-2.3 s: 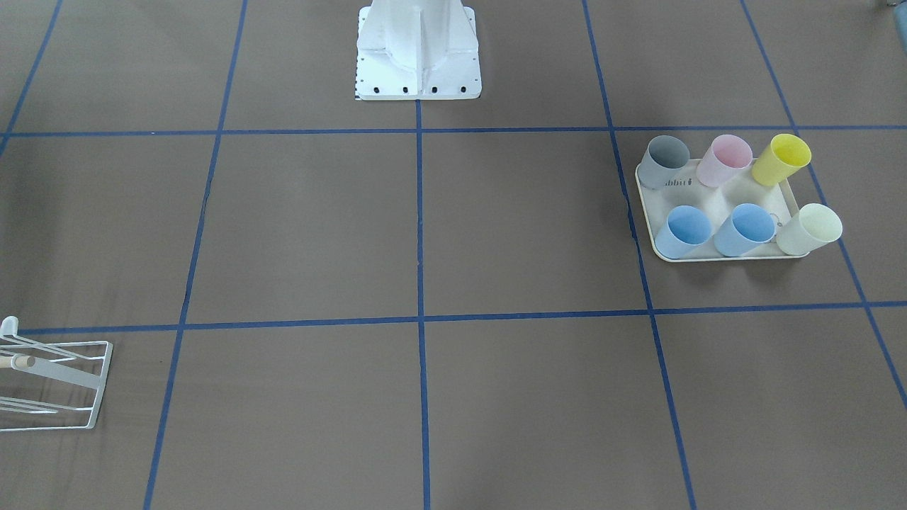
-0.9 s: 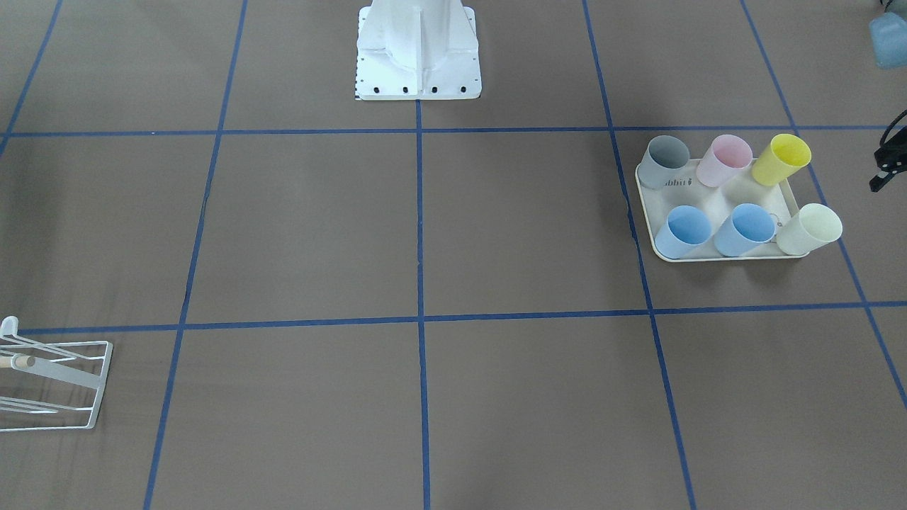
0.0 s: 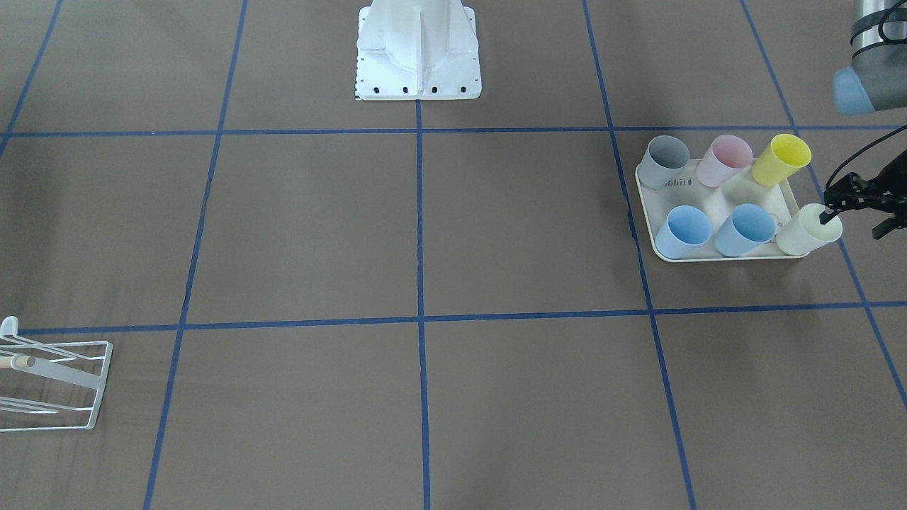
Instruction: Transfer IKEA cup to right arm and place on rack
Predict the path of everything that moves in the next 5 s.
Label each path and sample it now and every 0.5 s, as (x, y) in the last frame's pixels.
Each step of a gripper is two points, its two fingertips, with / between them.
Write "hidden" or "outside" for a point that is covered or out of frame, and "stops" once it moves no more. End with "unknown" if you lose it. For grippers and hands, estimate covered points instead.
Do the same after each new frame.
white plastic cup: (811, 228) (823, 217) (835, 206) (840, 181) (836, 135) (725, 114) (591, 104) (522, 99) (473, 96) (428, 94) (406, 95)
robot's left gripper: (874, 234)/(824, 220) (843, 240)/(808, 229) (820, 227)/(818, 226) (896, 187)/(894, 186) (883, 143)/(881, 142) (725, 125)/(724, 124) (598, 118)/(597, 118) (502, 117)/(501, 116) (464, 108)/(464, 107) (421, 110)/(421, 110) (394, 112)/(394, 111)
robot's right gripper: outside outside outside outside outside (55, 190)/(5, 201) (162, 156)/(128, 169) (240, 137)/(217, 141) (312, 144)/(308, 130) (359, 130)/(368, 114) (368, 124)/(378, 108)

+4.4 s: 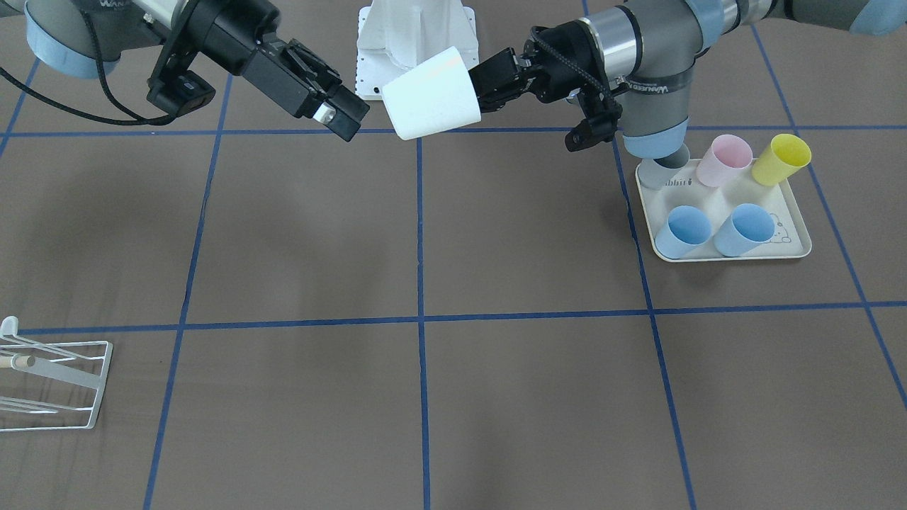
white plastic cup: (431, 93) (409, 95) (396, 95) (407, 88) (417, 82) (421, 81) (414, 90) (407, 98) (403, 98) (403, 92) (396, 88)
robot's left gripper: (424, 110)/(424, 109) (396, 112)/(396, 111) (388, 110)/(388, 110) (387, 109)/(387, 107) (390, 115)/(388, 97) (390, 113)/(387, 96) (391, 111)/(388, 94) (388, 110)/(386, 98) (388, 106)/(387, 105) (387, 107)/(387, 106) (379, 100)/(378, 99)
robot's right gripper: (357, 133)/(365, 116) (367, 125)/(378, 108) (368, 124)/(379, 107) (373, 122)/(381, 108) (384, 121)/(386, 115) (383, 120)/(385, 116) (369, 124)/(376, 114) (354, 124)/(367, 110) stops

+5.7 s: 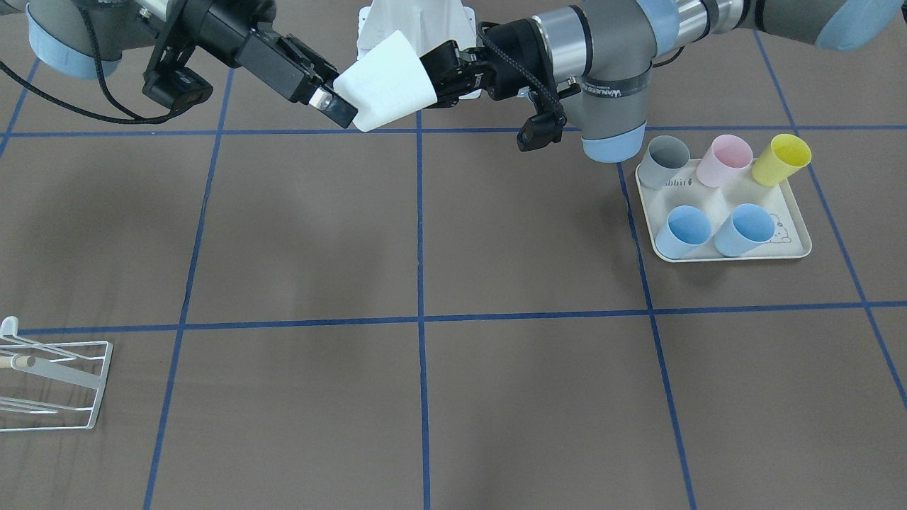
white plastic cup: (384, 82) (381, 88) (379, 87) (378, 86) (376, 84) (376, 89) (378, 96) (379, 98) (375, 91) (344, 91) (261, 122)
robot's left gripper: (371, 101)/(371, 100) (369, 107)/(369, 106) (368, 106)/(367, 104) (368, 106)/(367, 104) (363, 103)/(363, 101) (361, 107)/(361, 105) (362, 110)/(359, 101) (363, 109)/(359, 98) (365, 110)/(360, 95) (371, 113)/(364, 94) (388, 116)/(382, 94)
robot's right gripper: (355, 118)/(364, 108) (355, 117)/(364, 107) (355, 116)/(364, 106) (353, 112)/(361, 102) (354, 113)/(362, 103) (356, 107)/(363, 100) (358, 105)/(364, 99) (362, 103)/(366, 97) (363, 96)/(366, 91) (329, 97)/(334, 90) (262, 123)/(271, 116)

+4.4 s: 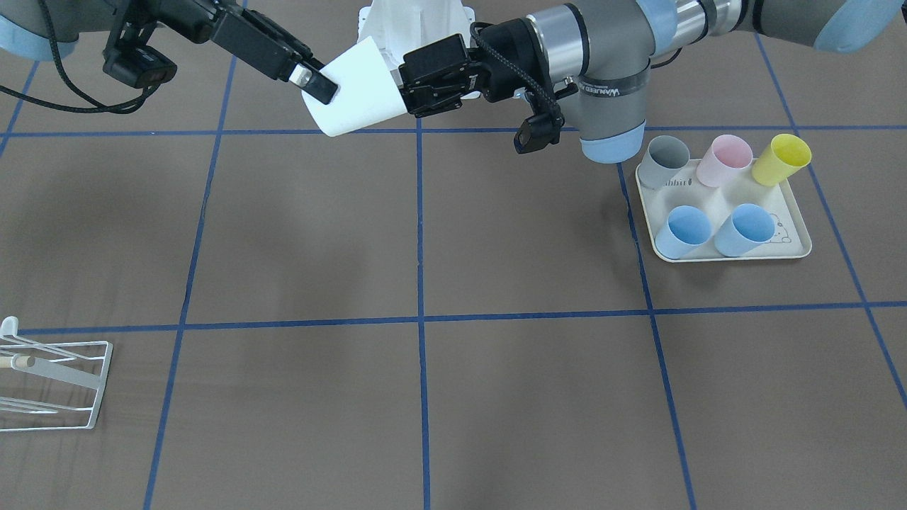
white plastic cup: (354, 88) (271, 118) (211, 140) hidden hidden hidden (1, 300) (3, 303) (4, 306) (6, 310) (10, 315)
robot's left gripper: (370, 113)/(364, 94) (384, 115)/(378, 94) (434, 141)/(427, 110) (478, 200)/(459, 166) (501, 226)/(476, 194) (504, 230)/(479, 199) stops
robot's right gripper: (334, 95)/(339, 89) (274, 119)/(282, 111) (151, 158)/(155, 160) (25, 205)/(10, 216) outside outside outside outside outside outside outside

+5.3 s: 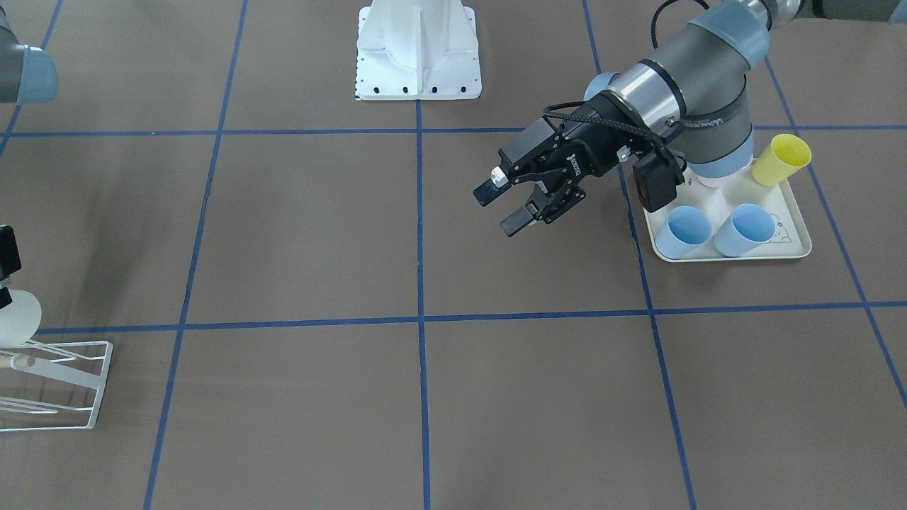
white plastic cup: (13, 319) (17, 324) (24, 328) (32, 332) stops
robot's left gripper: (503, 232)/(478, 202) (504, 232)/(479, 202) (518, 241)/(492, 212) (617, 251)/(574, 230) (764, 192)/(711, 180) (854, 155)/(801, 144) (867, 155)/(818, 145) (844, 152)/(803, 140) (841, 165)/(802, 154) (819, 168)/(787, 158) (788, 153)/(786, 152)
robot's right gripper: outside (4, 314)/outside (15, 319)/outside (26, 311)/outside (38, 293)/outside (40, 291)/outside (41, 290)/outside (40, 284)/outside stops

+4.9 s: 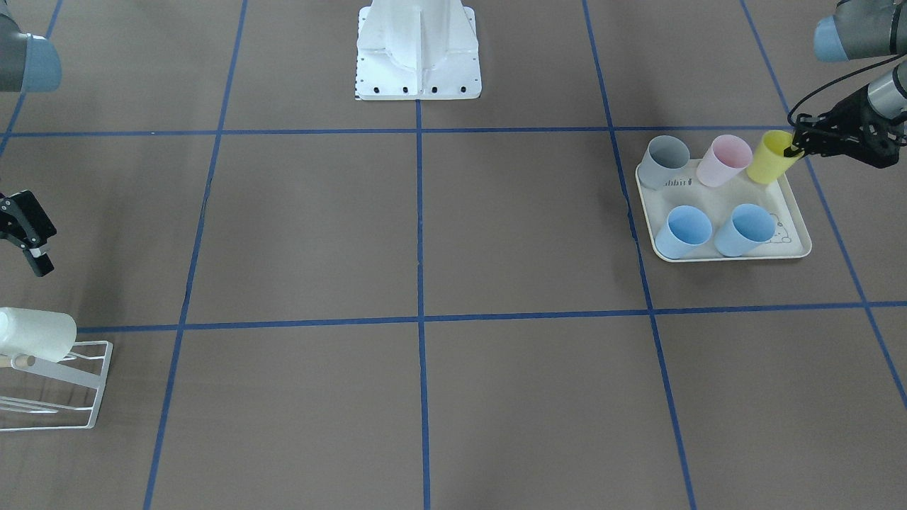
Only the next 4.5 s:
yellow plastic cup: (775, 156) (816, 144) (802, 124) (766, 105) (586, 96) (454, 85) (392, 72) (366, 60) (357, 51) (352, 47)
robot's left gripper: (791, 158)/(784, 155) (845, 148)/(844, 148) (887, 135)/(885, 135) (772, 111)/(772, 110) (533, 105)/(533, 103) (455, 107)/(455, 105) (389, 92)/(389, 91) (371, 73)/(371, 72) (363, 66)/(363, 64) (358, 61)/(358, 60)
robot's right gripper: (41, 277)/outside (45, 276)/outside (90, 258)/(39, 267) (162, 193)/(130, 206) (224, 126)/(209, 142) (263, 70)/(262, 92) (295, 51)/(307, 72) (313, 51)/(330, 72) stops

